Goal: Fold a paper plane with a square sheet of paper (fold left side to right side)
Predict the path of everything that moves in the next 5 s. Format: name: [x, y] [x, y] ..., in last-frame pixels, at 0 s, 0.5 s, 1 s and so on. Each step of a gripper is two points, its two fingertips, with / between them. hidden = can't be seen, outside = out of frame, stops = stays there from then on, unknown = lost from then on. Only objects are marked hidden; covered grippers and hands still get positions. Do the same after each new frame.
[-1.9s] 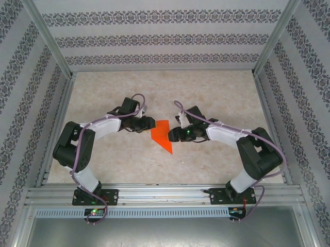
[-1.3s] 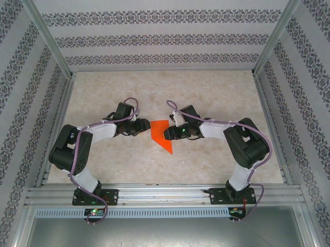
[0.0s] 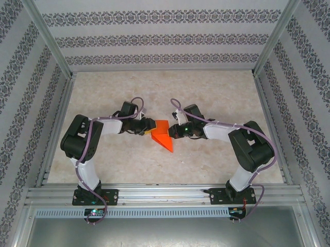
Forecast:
robot's left gripper: [153, 130]/[157, 127] [158, 126]/[161, 124] [161, 126]/[164, 124] [162, 125]/[165, 124] [162, 125]/[165, 123] [161, 125]/[164, 123] [149, 122]/[154, 119] [140, 126]/[145, 122] [148, 133]/[152, 130] [154, 136]/[159, 133] [157, 134]/[162, 131]
robot's right gripper: [168, 133]/[168, 133] [170, 130]/[176, 129] [164, 142]/[174, 138] [165, 149]/[173, 144] [165, 147]/[171, 143] [168, 145]/[169, 144] [169, 145]/[169, 145] [168, 145]/[168, 145] [166, 148]/[166, 148] stops

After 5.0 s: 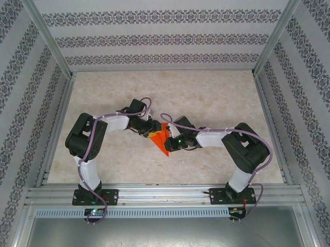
robot's right gripper: [165, 148]/[165, 148] [165, 148]/[166, 148] [164, 148]/[166, 147] [165, 139]/[169, 139] [161, 140]/[165, 140] [159, 140]/[163, 141] [160, 140]/[162, 140] [160, 138]/[163, 138] [163, 134]/[167, 135] stops

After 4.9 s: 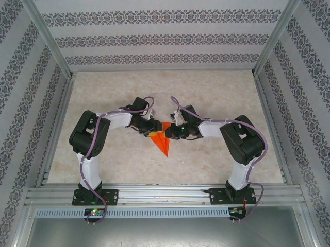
robot's left gripper: [156, 134]/[162, 132] [156, 134]/[162, 132] [156, 134]/[162, 132] [156, 134]/[162, 132] [156, 134]/[162, 132] [157, 132]/[163, 129] [162, 128]/[163, 128] [163, 131]/[163, 131] stops
robot's right gripper: [164, 136]/[164, 136] [166, 136]/[166, 136] [168, 137]/[168, 137] [168, 137]/[168, 137] [168, 137]/[168, 137] [168, 137]/[168, 137] [168, 138]/[168, 138] [168, 138]/[168, 138] [169, 138]/[169, 138] [168, 137]/[169, 137] [170, 130]/[172, 131]

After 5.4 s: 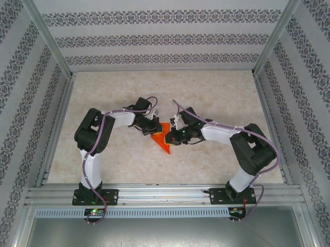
robot's right gripper: [165, 142]/[165, 142] [165, 147]/[165, 147] [164, 150]/[164, 150] [164, 151]/[164, 151] [165, 152]/[165, 152] [165, 153]/[165, 153] [165, 153]/[165, 153] [165, 154]/[165, 154] [165, 156]/[165, 156] [167, 151]/[167, 151] [164, 145]/[164, 145]

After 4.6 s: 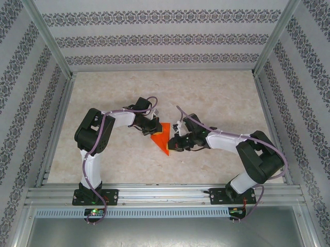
robot's left gripper: [162, 133]/[162, 133] [162, 133]/[162, 133] [162, 133]/[162, 133] [162, 133]/[162, 133] [160, 130]/[162, 130] [164, 134]/[164, 134] [164, 136]/[164, 136] [164, 135]/[164, 135] [159, 129]/[159, 129] [155, 123]/[155, 123] [149, 114]/[149, 114]

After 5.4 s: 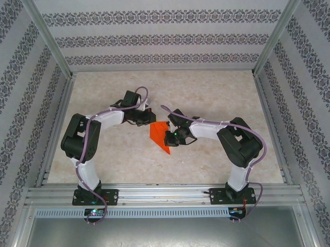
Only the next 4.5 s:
robot's left gripper: [157, 121]/[157, 121] [162, 130]/[162, 130] stops
robot's right gripper: [167, 145]/[167, 145] [167, 146]/[167, 146] [165, 144]/[165, 144] [161, 137]/[161, 137] [161, 139]/[161, 139] [162, 140]/[162, 140] [163, 144]/[163, 144] [164, 145]/[164, 146] [165, 148]/[165, 148] [165, 150]/[165, 150]

